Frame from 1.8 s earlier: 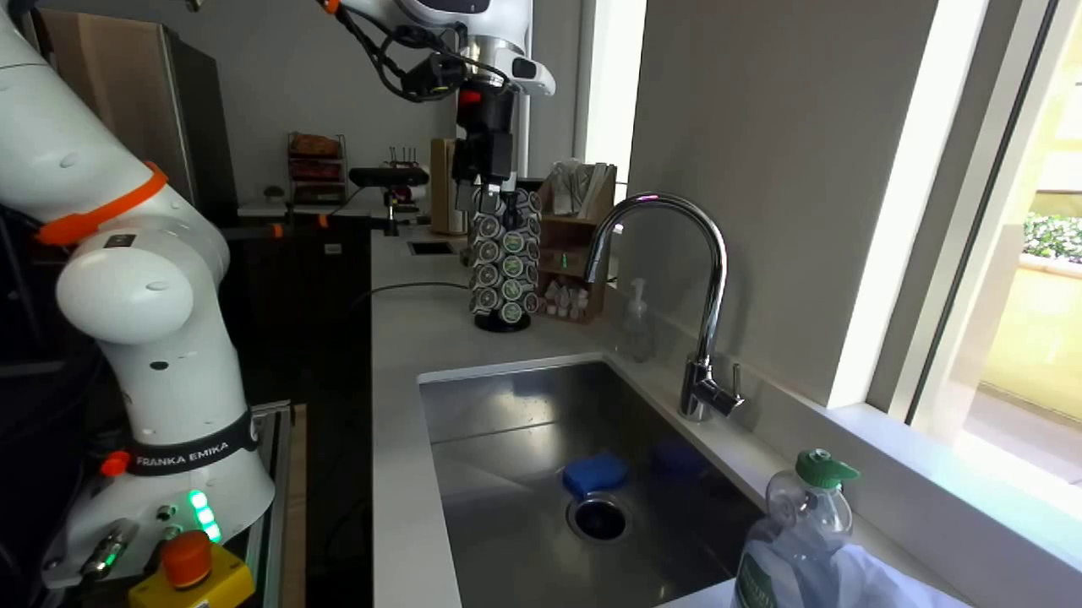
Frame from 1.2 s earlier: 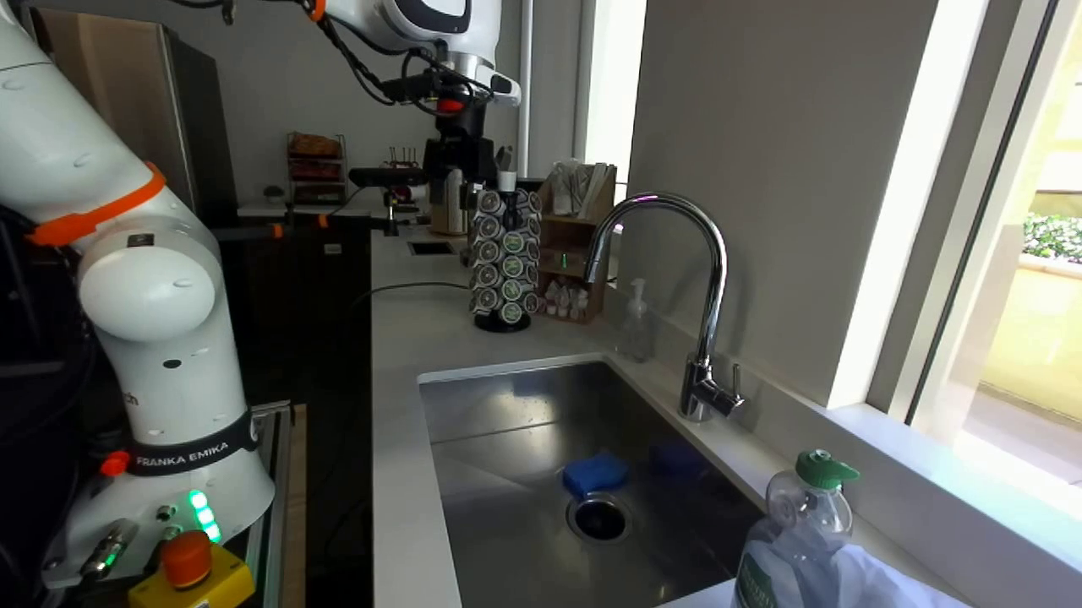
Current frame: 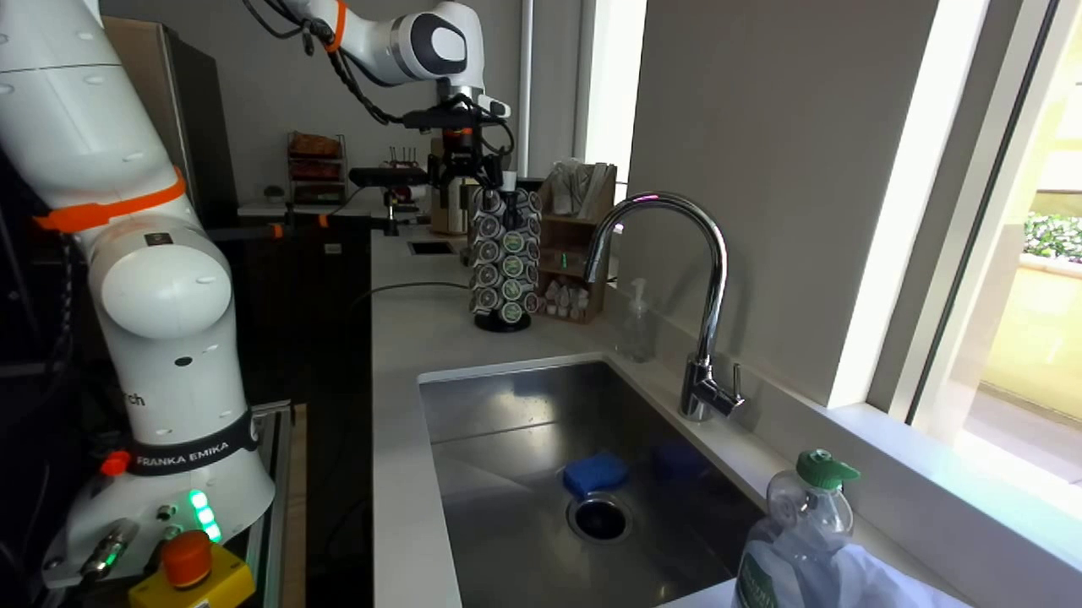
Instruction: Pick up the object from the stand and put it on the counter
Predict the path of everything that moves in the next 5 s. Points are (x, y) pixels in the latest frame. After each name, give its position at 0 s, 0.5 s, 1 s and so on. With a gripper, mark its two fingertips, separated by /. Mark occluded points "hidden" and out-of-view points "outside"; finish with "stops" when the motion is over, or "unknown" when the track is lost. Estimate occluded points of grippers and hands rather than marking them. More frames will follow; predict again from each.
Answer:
gripper: (487, 210)/(449, 209) (498, 201)/(460, 202) (499, 200)/(462, 201) (506, 190)/(473, 190) (504, 192)/(471, 191) (499, 195)/(468, 193) (499, 198)/(469, 197) (500, 199)/(472, 198) (504, 198)/(475, 198) (502, 203)/(484, 203) (502, 203)/(484, 203)

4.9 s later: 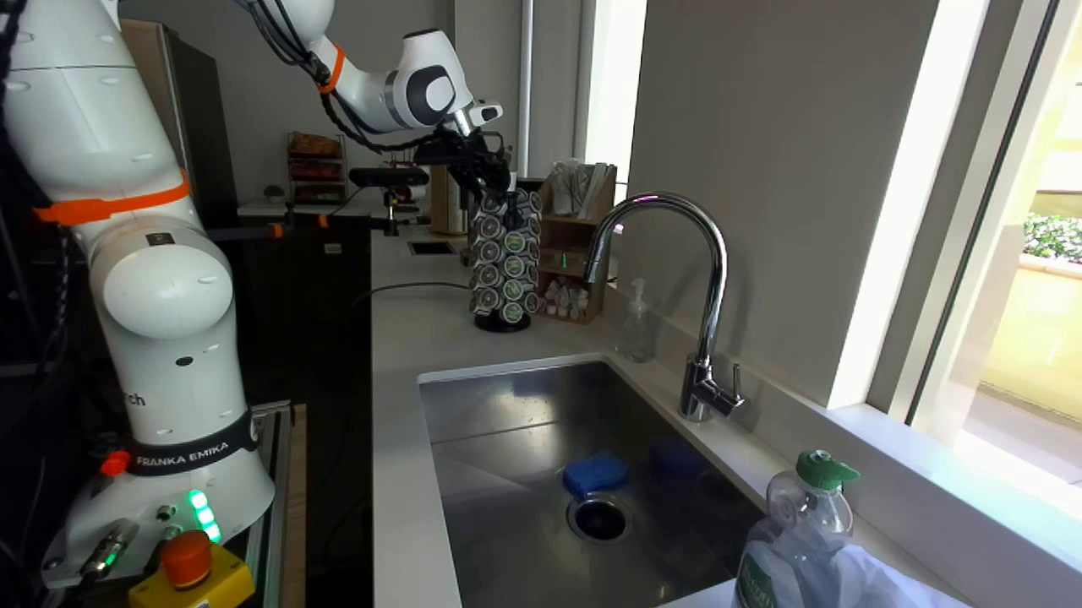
white coffee pod: (490, 203) (494, 203) (496, 203) (497, 202) (499, 201) (499, 194) (507, 181) (530, 177) (554, 173) (575, 174) (578, 176)
gripper: (502, 203)/(484, 203) (505, 202)/(486, 202) (505, 202)/(487, 202) (507, 200)/(489, 201) (507, 198)/(488, 198) (506, 191)/(487, 191) (508, 175)/(490, 176) (512, 163)/(493, 165) (548, 153)/(531, 156) (574, 166)/(560, 168) (574, 165)/(561, 168)

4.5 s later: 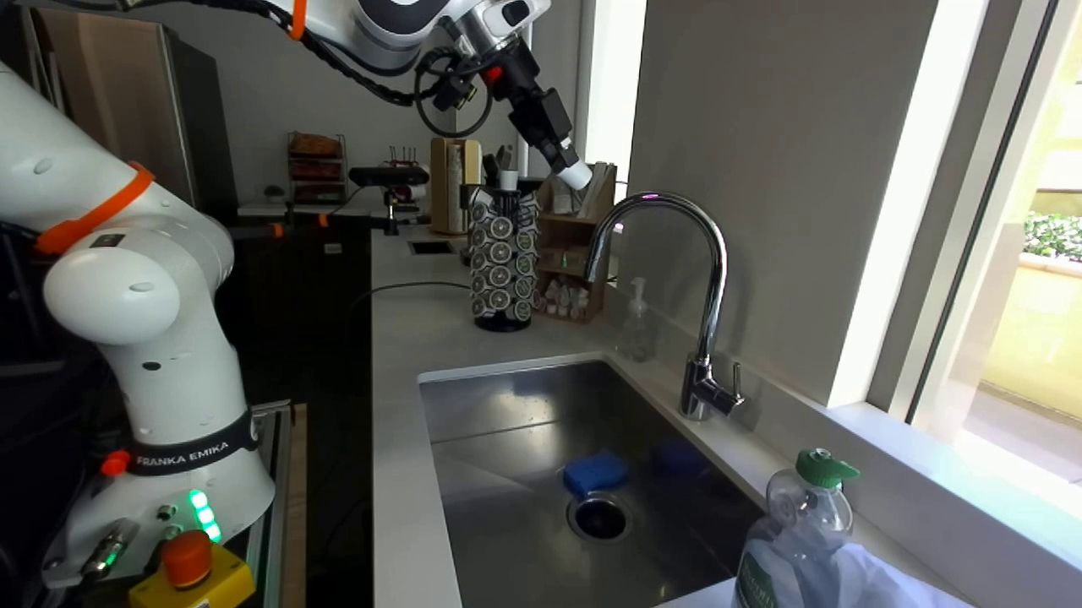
white coffee pod: (575, 174) (576, 175) (602, 189) (585, 220) (568, 251) (557, 277) (560, 312) (558, 369) (559, 407) (561, 445) (561, 494)
gripper: (574, 165)/(560, 168) (573, 165)/(560, 168) (596, 179)/(589, 180) (561, 232)/(570, 228) (538, 267)/(559, 259) (539, 266)/(560, 258) (531, 305)/(565, 293) (528, 368)/(572, 349) (532, 363)/(574, 344) (534, 426)/(577, 402) (523, 500)/(567, 469)

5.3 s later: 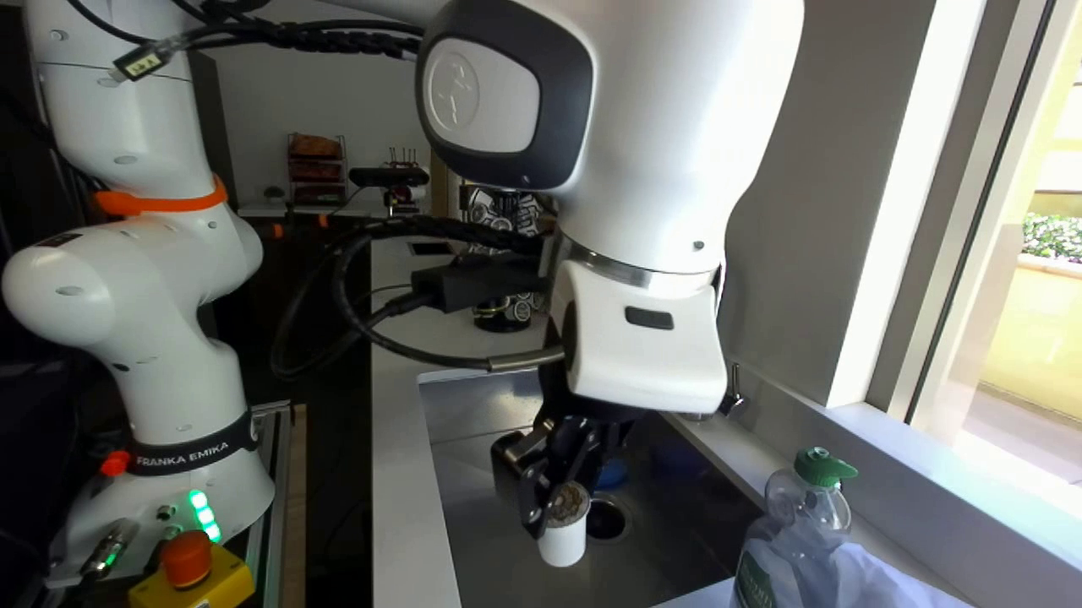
white coffee pod: (561, 525) (579, 561) (585, 585) (585, 603) hidden hidden hidden hidden hidden hidden hidden
gripper: (529, 530)/(573, 496) (549, 574)/(593, 536) (548, 586)/(592, 548) outside/(584, 601) outside outside outside outside outside outside outside/(594, 550)

